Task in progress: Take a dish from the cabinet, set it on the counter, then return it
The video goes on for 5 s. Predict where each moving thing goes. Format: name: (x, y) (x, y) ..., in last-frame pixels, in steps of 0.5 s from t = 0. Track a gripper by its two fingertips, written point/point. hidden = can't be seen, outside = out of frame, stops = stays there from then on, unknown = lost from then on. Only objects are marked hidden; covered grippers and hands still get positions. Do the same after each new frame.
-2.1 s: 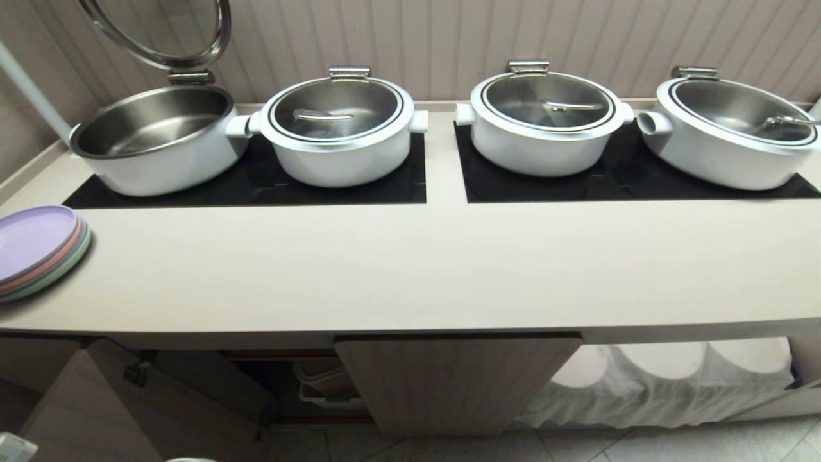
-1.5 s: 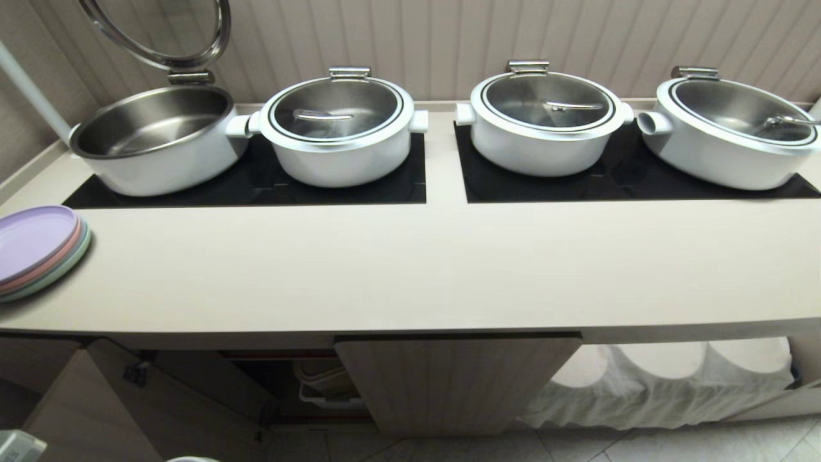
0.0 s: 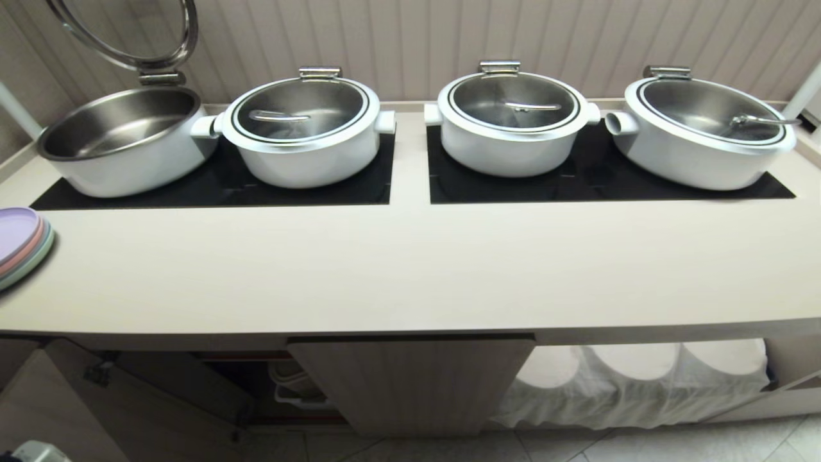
small white bowl: hidden hidden hidden hidden hidden (212, 453) (235, 421) (268, 364) (302, 307) (330, 268) (346, 252)
robot's left gripper: outside outside outside outside outside outside (200, 406)/(205, 406) (238, 330)/(243, 330) (267, 288)/(272, 287) (295, 271)/(299, 270) (312, 262)/(316, 261)

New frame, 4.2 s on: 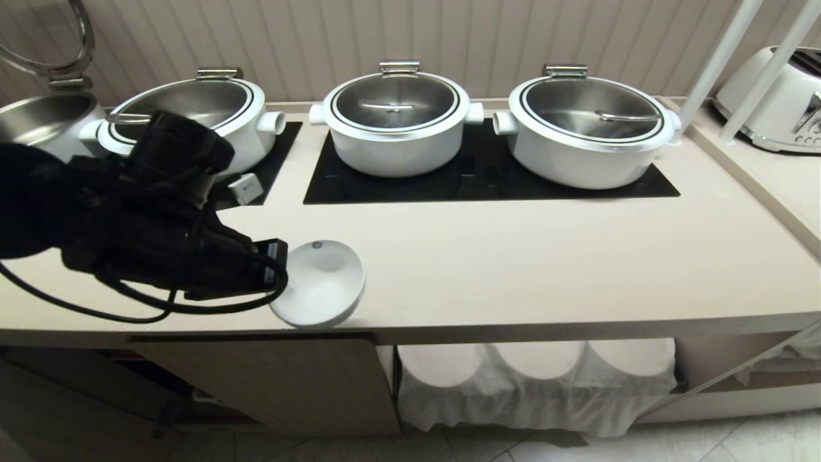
small white bowl: (316, 284) (340, 258) (348, 252) (351, 250) (352, 249) (353, 248) (353, 248) (350, 248) stops
robot's left gripper: (278, 280)/(282, 280) (302, 262)/(307, 261) (314, 261)/(318, 260) (314, 252)/(318, 251) (314, 251)/(318, 250) (316, 253)/(320, 252) (319, 253)/(323, 252) (321, 254)/(324, 253) (318, 255)/(326, 252) (303, 255)/(341, 245) (296, 252)/(346, 239)

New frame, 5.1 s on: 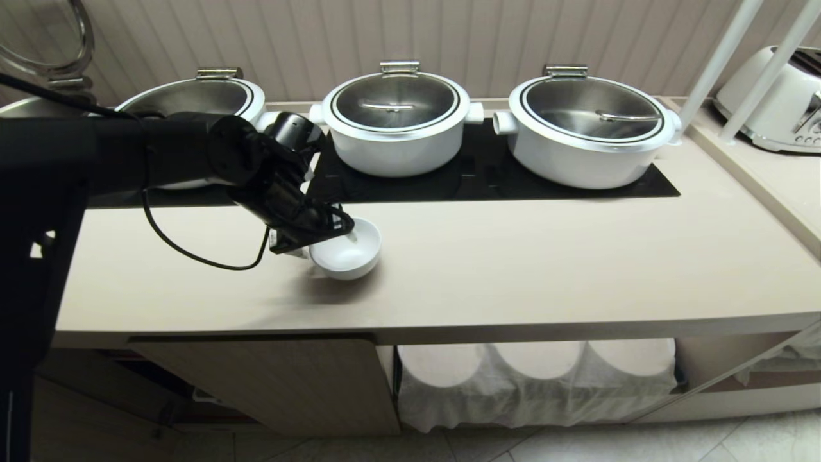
robot's left gripper: (296, 252)/(346, 238) (301, 228)/(353, 211) (291, 211)/(348, 191) (262, 208)/(325, 188) (207, 183)/(281, 175) (156, 218)/(235, 207) (128, 248)/(147, 245) (109, 286)/(112, 286) (74, 367)/(77, 367) (44, 457)/(48, 457) outside

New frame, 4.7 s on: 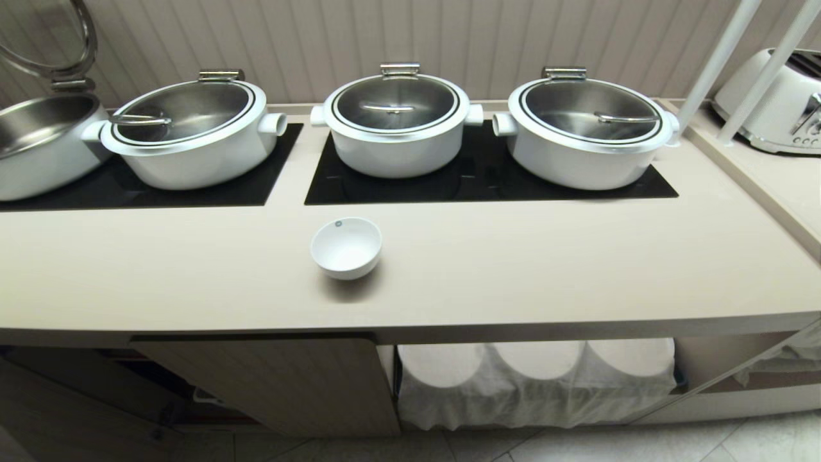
robot's left gripper: outside outside outside outside outside outside outside outside outside outside (56, 352)/(59, 352)

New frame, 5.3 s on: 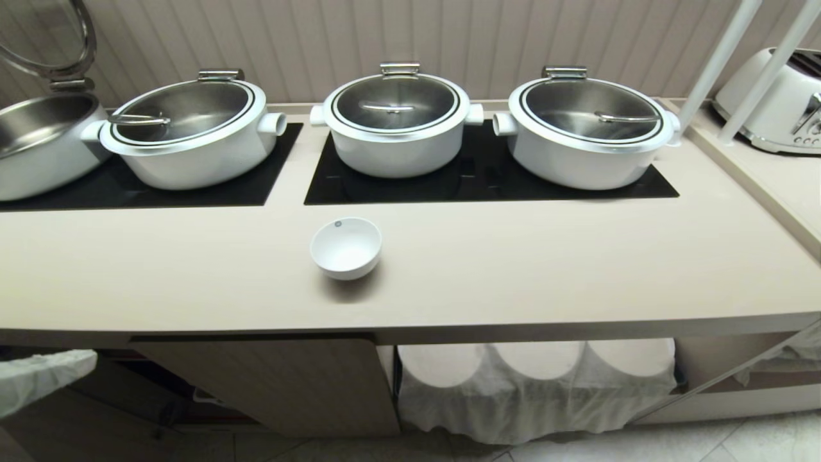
robot's left gripper: (80, 350)/(83, 351) (117, 328)/(119, 329) (159, 296)/(161, 296) (214, 264)/(215, 264) (215, 247)/(247, 244) (244, 231)/(296, 227) (264, 228)/(320, 227) (271, 244)/(327, 244) (280, 249)/(336, 249) (288, 253)/(342, 253) (291, 259)/(344, 259)

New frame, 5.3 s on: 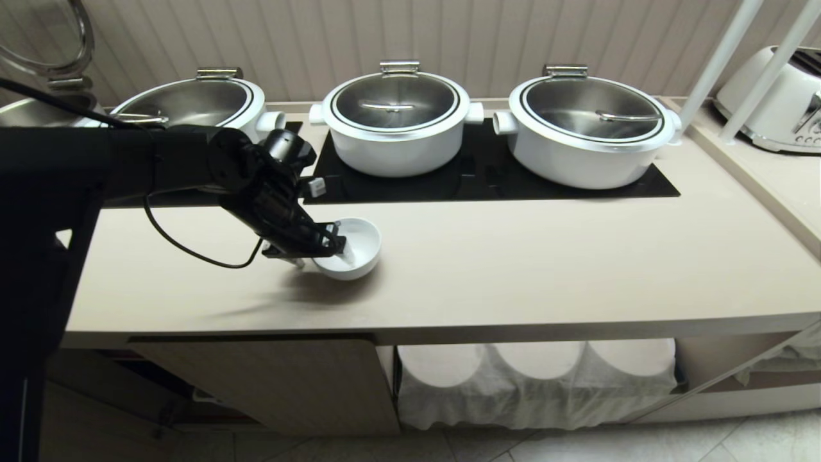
small white bowl: (345, 248) (346, 248) (351, 249) (349, 251) (347, 248) (339, 252) (320, 279) (293, 322) (265, 365) (239, 413) (223, 443)
robot's left gripper: (291, 260)/(345, 261) (305, 261)/(331, 261) (314, 260)/(321, 260) (314, 259)/(320, 258) (311, 259)/(317, 257) (305, 263)/(312, 261) (287, 277)/(294, 274) (256, 315)/(264, 313) (228, 362)/(237, 359) (200, 420)/(209, 417) outside

